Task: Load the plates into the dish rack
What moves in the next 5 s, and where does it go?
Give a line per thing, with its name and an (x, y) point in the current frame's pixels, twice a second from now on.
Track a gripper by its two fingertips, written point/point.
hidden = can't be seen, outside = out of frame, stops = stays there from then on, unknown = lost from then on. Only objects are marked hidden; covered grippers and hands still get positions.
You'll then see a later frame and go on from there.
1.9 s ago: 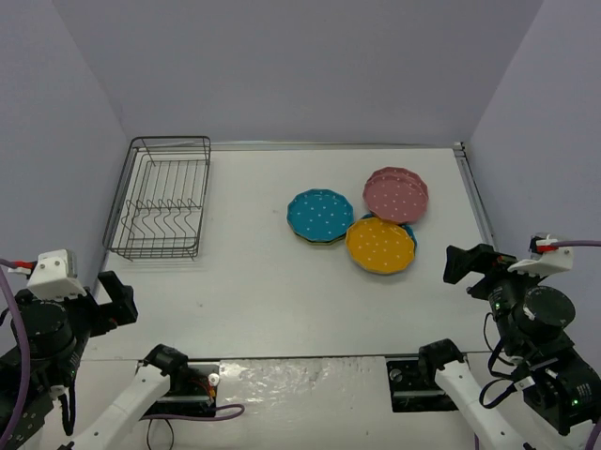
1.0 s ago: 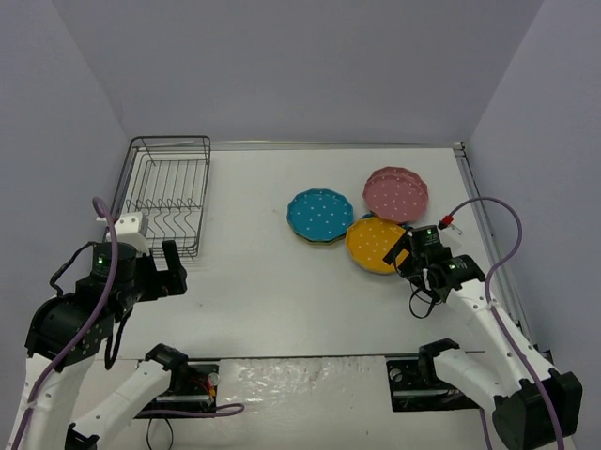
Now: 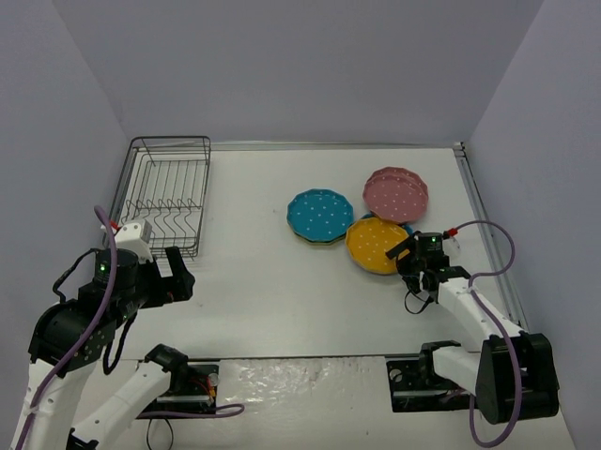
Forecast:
yellow polka-dot plate: (380, 246) (379, 246) (378, 247) (373, 251) (366, 257) (354, 251) (344, 227) (339, 219) (336, 218) (334, 216) (309, 233)
robot's left gripper: (153, 281)/(194, 276) (154, 283)/(195, 277) (156, 284)/(197, 278) (178, 279)/(214, 270) (214, 266)/(244, 252) (241, 261)/(269, 248) (279, 255)/(306, 242) (300, 238)/(321, 227) (309, 230)/(321, 223) (313, 224)/(318, 221) (286, 238)/(292, 237)
robot's right gripper: (389, 254)/(404, 276) (391, 261)/(399, 272) (396, 261)/(399, 267) (395, 264)/(398, 269) (392, 265)/(395, 269) (384, 262)/(386, 266) (375, 230)/(377, 234) (369, 224)/(371, 228) (365, 224)/(367, 228) (365, 223)/(366, 226) (364, 212)/(380, 226)

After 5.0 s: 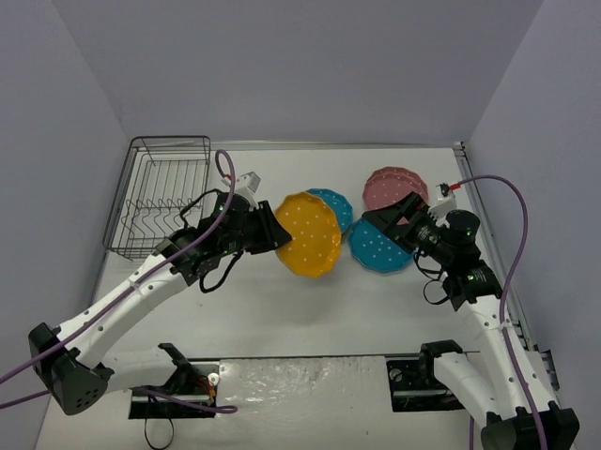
yellow polka-dot plate: (307, 234) (201, 185) (136, 181) (128, 184) (127, 186) (128, 189) (133, 200) (136, 207) (134, 207) (127, 207) hidden
robot's left gripper: (283, 237)/(290, 236) (179, 190)/(189, 190) (113, 181)/(123, 181) (109, 181)/(118, 182) (101, 179)/(110, 180) (103, 179)/(111, 181) (116, 198)/(124, 199) (118, 203)/(126, 204) (92, 195)/(130, 195) (79, 181)/(120, 165) (139, 231)/(176, 215)
robot's right gripper: (365, 213)/(382, 228) (370, 217)/(398, 225) (365, 221)/(396, 225) (362, 223)/(394, 225) (358, 226)/(389, 228) (356, 228)/(386, 230) (356, 230)/(387, 232) (357, 232)/(388, 234) (362, 233)/(393, 235) (376, 235)/(408, 247) (392, 244)/(422, 262)

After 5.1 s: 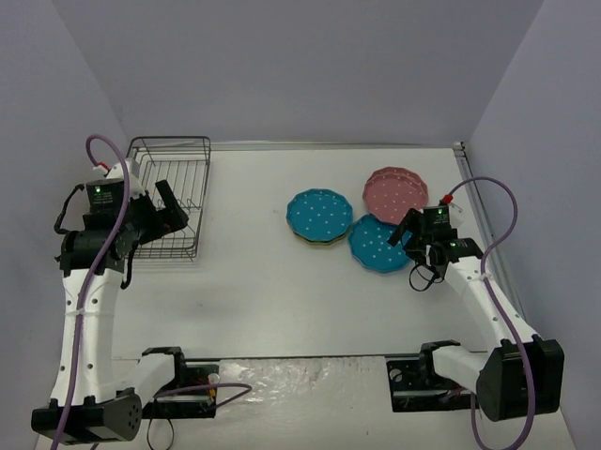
pink polka-dot plate: (394, 200) (394, 200) (394, 200) (394, 199) (394, 198) (394, 198) (393, 198) (386, 195) (374, 189) (358, 182) (330, 190)
robot's left gripper: (149, 230)/(185, 216) (172, 243)/(207, 233) (176, 242)/(211, 233) (176, 242)/(211, 233) (174, 242)/(210, 233) (173, 242)/(209, 233) (173, 244)/(209, 235) (174, 242)/(209, 233) (190, 227)/(221, 216) (241, 211)/(268, 201) (280, 191)/(305, 179)
robot's right gripper: (392, 241)/(422, 260) (376, 212)/(396, 234) (378, 215)/(390, 241) (381, 216)/(389, 241) (386, 207)/(389, 231) (390, 205)/(390, 223) (390, 217)/(389, 222) (392, 216)/(393, 221) (389, 210)/(390, 215) (371, 202)/(371, 207) (342, 213)/(342, 218)

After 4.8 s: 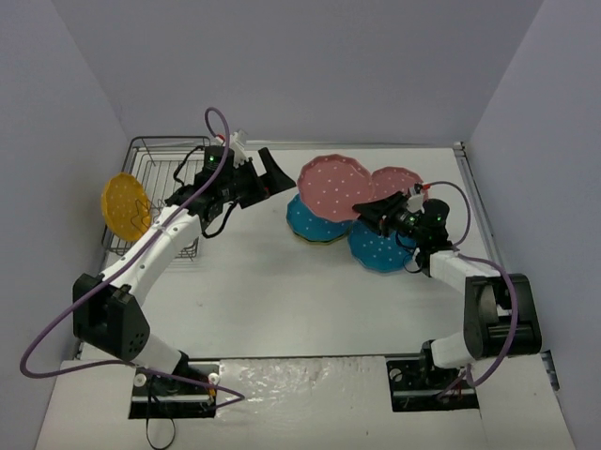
pink polka-dot plate: (335, 188) (319, 195) (318, 192) (318, 192) (299, 195) (199, 178) (139, 183) (128, 188) (131, 192) (131, 189) (131, 184)
robot's left gripper: (269, 196)/(295, 184) (284, 192)/(308, 179) (289, 193)/(308, 181) (297, 186)/(301, 183) (285, 192)/(290, 190) (172, 161)/(180, 160) (109, 176)/(118, 176) (110, 176)/(118, 177) (116, 183)/(124, 185) (118, 179)/(127, 181) (115, 169)/(124, 171)
robot's right gripper: (354, 207)/(354, 212) (339, 213)/(340, 218) (336, 214)/(336, 218) (336, 211)/(336, 216) (331, 208)/(342, 220) (338, 220)/(355, 228) (328, 235)/(348, 238) (325, 238)/(346, 240) (326, 237)/(346, 240) stops

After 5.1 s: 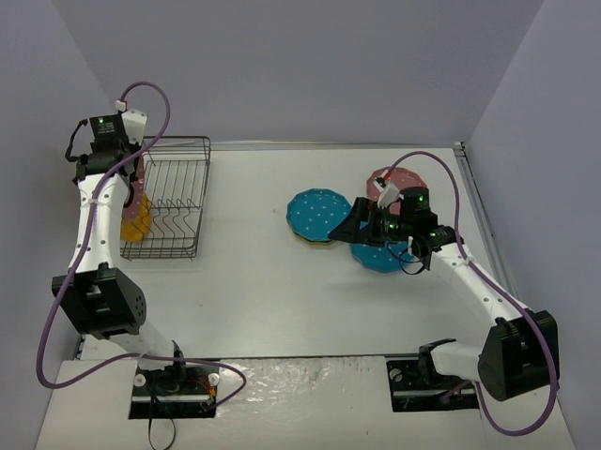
pink polka-dot plate: (131, 184) (140, 187) (142, 191) (138, 190) (136, 191) (140, 203) (139, 208) stops
robot's left gripper: (116, 170)/(124, 171) (125, 173)/(133, 175) (130, 178)/(138, 180) (116, 162)/(124, 164) (123, 176)/(131, 179) (129, 190)/(136, 192) (122, 187)/(137, 190) (112, 173)/(152, 175) (151, 188)/(190, 182) (179, 227)/(214, 220) (187, 227)/(220, 221)
robot's right gripper: (330, 235)/(350, 238) (331, 234)/(351, 237) (333, 232)/(353, 236) (334, 233)/(354, 237) (336, 232)/(356, 235) (338, 230)/(358, 233) (343, 229)/(363, 233) (361, 228)/(388, 237) (392, 244)/(421, 262) (392, 262)/(412, 278) (398, 256)/(411, 268)

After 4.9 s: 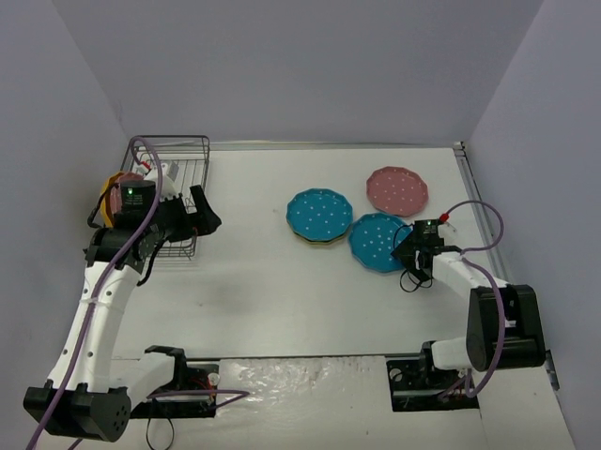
blue polka-dot plate: (382, 243) (381, 243) (375, 253) (362, 263) (344, 267) (331, 265) (325, 279) (321, 283) (320, 283) (314, 285) (301, 284)
robot's left gripper: (185, 227)/(219, 220) (191, 228)/(225, 221) (217, 224)/(249, 219) (248, 230)/(278, 224) (266, 242)/(294, 233) (276, 250)/(304, 241) (266, 247)/(295, 239) (260, 248)/(290, 241) (259, 248)/(289, 241) (256, 260)/(286, 254) (255, 277)/(283, 268)
robot's right gripper: (398, 257)/(411, 269) (401, 255)/(409, 262) (407, 261)/(409, 263) (395, 269)/(397, 270) (376, 265)/(379, 267) (362, 259)/(365, 261) (357, 275)/(359, 276) (351, 275)/(353, 275) (348, 276)/(355, 277) (344, 276)/(346, 277) (331, 279)/(333, 280)

